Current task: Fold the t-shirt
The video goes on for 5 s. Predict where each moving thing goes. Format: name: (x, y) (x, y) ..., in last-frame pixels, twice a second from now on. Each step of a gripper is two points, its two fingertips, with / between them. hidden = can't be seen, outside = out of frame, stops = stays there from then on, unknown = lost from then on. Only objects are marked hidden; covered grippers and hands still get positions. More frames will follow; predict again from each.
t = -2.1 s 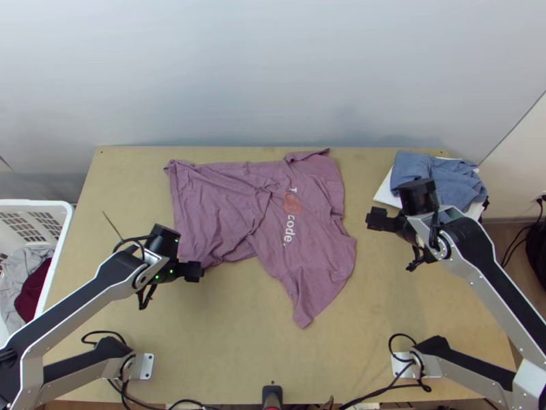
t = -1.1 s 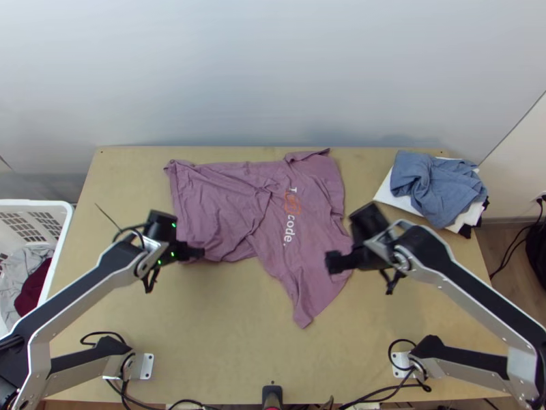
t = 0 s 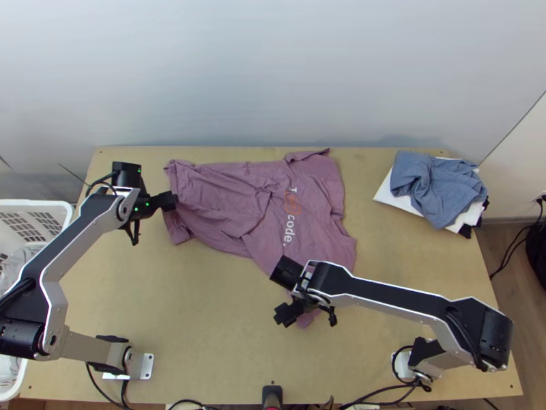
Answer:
mauve printed t-shirt: (269, 218) (269, 218) (269, 218) (267, 219) (264, 220) (261, 222) (260, 236) (259, 262) stops
robot's left gripper: (148, 209)/(171, 202) (138, 238)/(165, 230) (153, 242)/(178, 236) (164, 237)/(185, 231) (172, 232)/(173, 231) (150, 238)/(150, 238) (140, 265)/(140, 265) (142, 302)/(142, 302) (138, 280)/(159, 283) (136, 237)/(160, 226) (151, 229)/(171, 219)
robot's right gripper: (284, 316)/(307, 301) (289, 312)/(306, 301) (301, 301)/(301, 301) (306, 295)/(306, 295) (311, 289)/(311, 289) (335, 286)/(336, 286) (353, 312)/(354, 312) (352, 346)/(353, 346) (338, 368)/(358, 339) (318, 302)/(347, 287) (308, 274)/(339, 265)

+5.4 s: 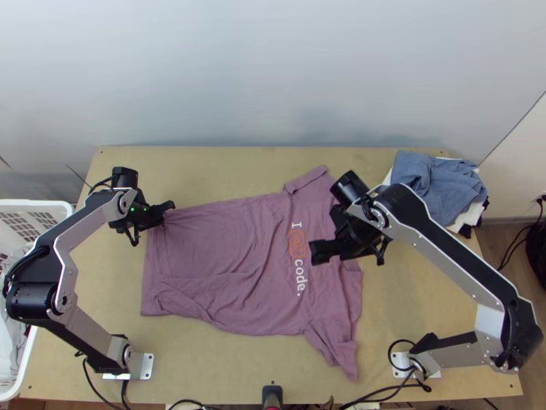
mauve printed t-shirt: (260, 266) (257, 261) (253, 256) (250, 254) (250, 254) (250, 254) (250, 254) (249, 249) (244, 235) stops
robot's left gripper: (161, 223)/(162, 222) (154, 196)/(154, 196) (141, 173)/(141, 173) (144, 172)/(144, 172) (147, 175)/(147, 175) (148, 177)/(148, 177) (148, 178)/(148, 178) (146, 172)/(146, 172) (138, 150)/(138, 150) (136, 139)/(136, 139) (129, 155)/(129, 155)
robot's right gripper: (309, 265)/(341, 260) (299, 214)/(329, 215) (294, 182)/(322, 181) (291, 167)/(318, 167) (303, 166)/(329, 168) (307, 172)/(328, 174) (313, 172)/(317, 172) (320, 156)/(320, 156) (326, 126)/(326, 126) (330, 125)/(330, 125) (333, 153)/(333, 153)

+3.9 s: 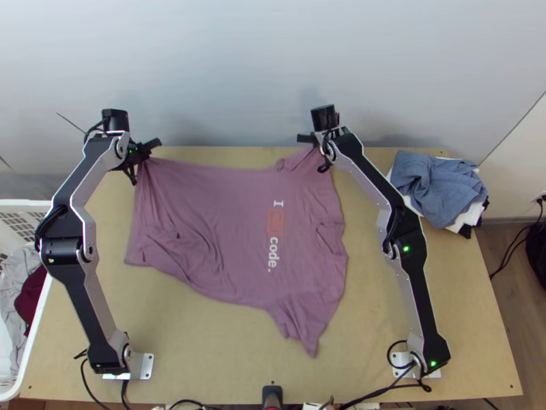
robot's left gripper: (141, 156)/(141, 156) (136, 139)/(136, 139) (132, 152)/(132, 152) (121, 174)/(121, 174) (128, 195)/(128, 195) (128, 213)/(128, 213) (117, 226)/(138, 218) (128, 230)/(145, 224) (132, 231)/(145, 227) (135, 228)/(135, 228) (125, 245)/(125, 245)
robot's right gripper: (325, 133)/(325, 133) (329, 123)/(329, 123) (333, 147)/(333, 147) (332, 182)/(332, 182) (335, 214)/(335, 214) (333, 231)/(334, 230) (323, 226)/(353, 221) (328, 222)/(360, 218) (330, 222)/(363, 219) (330, 226)/(362, 222) (317, 253)/(348, 245)

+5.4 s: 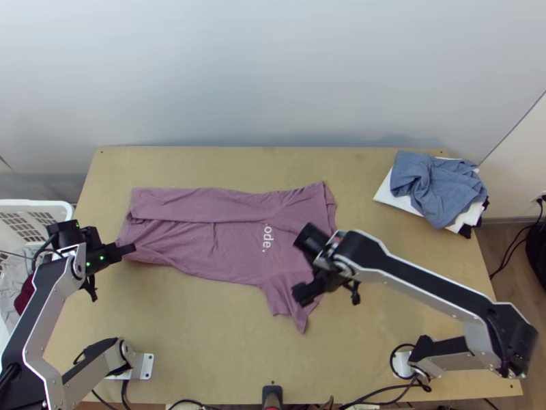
mauve printed t-shirt: (240, 239) (240, 239) (240, 239) (239, 237) (240, 229) (241, 219) (241, 210) stops
robot's left gripper: (118, 250)/(118, 250) (118, 251)/(118, 251) (118, 247)/(118, 247) (117, 246)/(117, 246) (117, 226)/(117, 226) (115, 191)/(115, 191) (127, 179)/(127, 179) (132, 177)/(132, 177) (123, 185)/(143, 175) (121, 199)/(143, 190) (133, 205)/(152, 199)
robot's right gripper: (301, 299)/(329, 284) (289, 332)/(313, 312) (289, 335)/(309, 318) (298, 312)/(299, 312) (305, 263)/(305, 263) (310, 214)/(310, 214) (311, 181)/(311, 181) (313, 182)/(313, 182) (299, 179)/(327, 178) (290, 190)/(321, 186) (280, 208)/(310, 201)

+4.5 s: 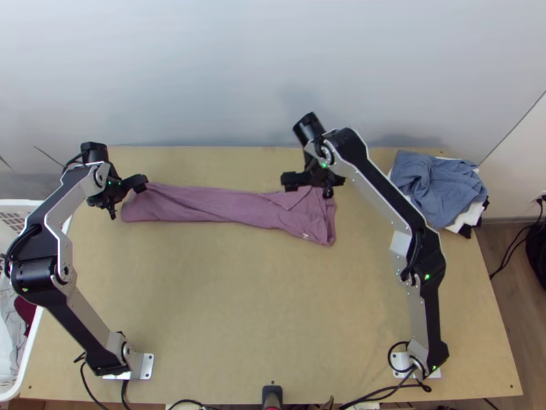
mauve printed t-shirt: (241, 208) (242, 207) (244, 207) (245, 205) (246, 199) (252, 196) (264, 200) (280, 205) (286, 210) stops
robot's left gripper: (121, 199)/(143, 190) (133, 205)/(152, 199) (147, 203)/(149, 203) (148, 173)/(148, 173) (164, 151)/(165, 151) (180, 140)/(180, 140) (219, 148)/(219, 148) (278, 173)/(279, 173) (303, 193)/(303, 193) (284, 182)/(311, 183) (207, 179)/(236, 174)
robot's right gripper: (290, 190)/(321, 186) (280, 208)/(310, 201) (274, 218)/(304, 210) (263, 220)/(291, 212) (262, 229)/(289, 221) (265, 214)/(294, 207) (287, 196)/(320, 190) (307, 188)/(343, 185) (314, 187)/(350, 186) (320, 188)/(355, 189) (280, 192)/(312, 191)

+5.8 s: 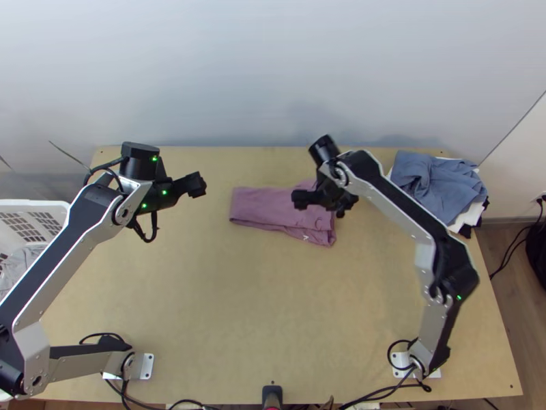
mauve printed t-shirt: (286, 212) (286, 212) (286, 212) (286, 212) (287, 210) (298, 201) (354, 171) (455, 171) (479, 179) (460, 170) (446, 160)
robot's left gripper: (178, 193)/(206, 184) (159, 198)/(187, 186) (155, 200)/(182, 188) (154, 201)/(182, 190) (151, 204)/(179, 191) (150, 204)/(177, 191) (148, 205)/(175, 192) (147, 210)/(174, 198) (140, 214)/(168, 202) (129, 218)/(157, 206) (130, 219)/(158, 207)
robot's right gripper: (296, 209)/(326, 209) (276, 218)/(303, 204) (272, 238)/(293, 216) (273, 232)/(293, 211) (280, 217)/(289, 210) (285, 193)/(287, 192) (342, 151)/(345, 151) (480, 139)/(483, 140) (501, 156)/(503, 157) (455, 145)/(457, 146) (451, 135)/(452, 137)

